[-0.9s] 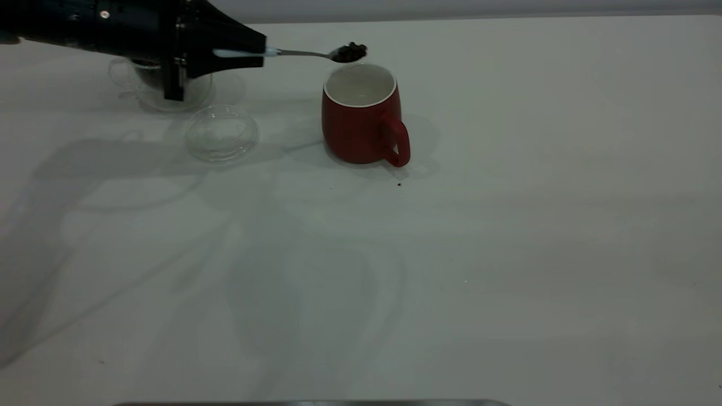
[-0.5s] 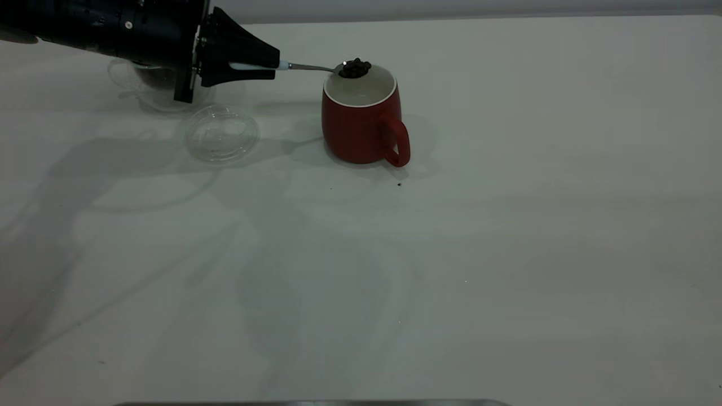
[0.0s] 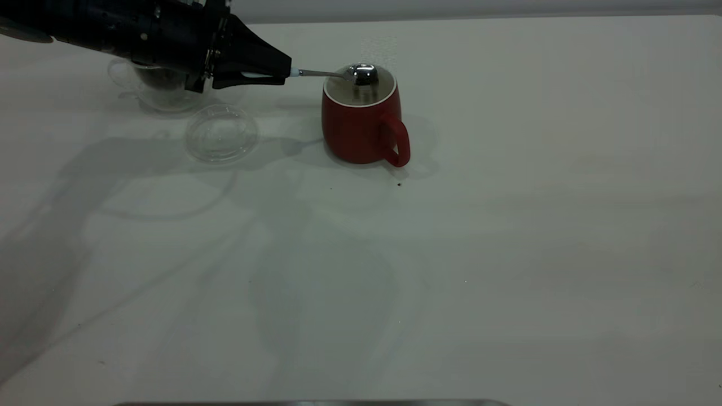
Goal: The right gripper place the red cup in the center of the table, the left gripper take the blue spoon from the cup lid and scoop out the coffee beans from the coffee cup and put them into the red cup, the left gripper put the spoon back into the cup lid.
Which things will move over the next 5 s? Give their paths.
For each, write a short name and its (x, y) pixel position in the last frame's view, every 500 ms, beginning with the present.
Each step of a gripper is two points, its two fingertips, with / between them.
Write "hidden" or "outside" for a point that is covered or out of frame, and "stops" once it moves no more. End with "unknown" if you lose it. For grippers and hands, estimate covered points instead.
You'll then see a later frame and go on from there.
blue-handled metal spoon: (310, 73) (305, 58) (300, 43) hidden hidden (138, 92) (160, 114) (183, 136) (186, 141) (184, 136) (185, 131)
robot's left gripper: (285, 73)/(288, 68) (282, 69)/(285, 66) (275, 30)/(279, 28) (241, 0)/outside outside (107, 94)/(110, 86) (133, 116)/(136, 109) (163, 151)/(165, 143) (164, 152)/(167, 145) (163, 144)/(165, 137) (161, 137)/(163, 130)

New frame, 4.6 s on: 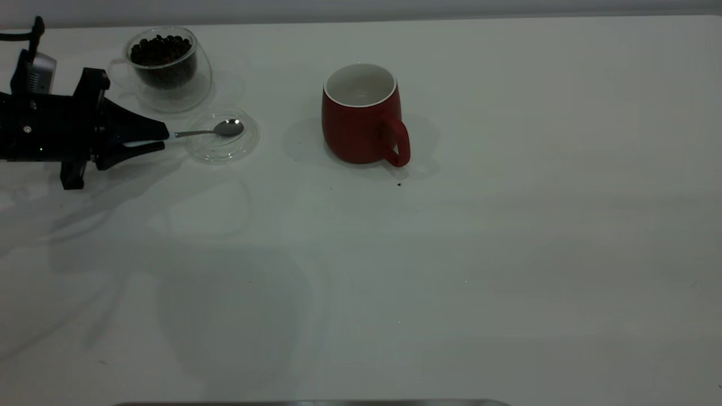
blue-handled metal spoon: (184, 134) (186, 131) (187, 127) (195, 128) (198, 133) stops
robot's left gripper: (162, 142)/(165, 135) (161, 136)/(163, 130) (160, 133)/(162, 126) (180, 139)/(183, 132) (179, 149)/(184, 138) (169, 150)/(178, 123) (52, 105)/(45, 72) outside outside outside outside

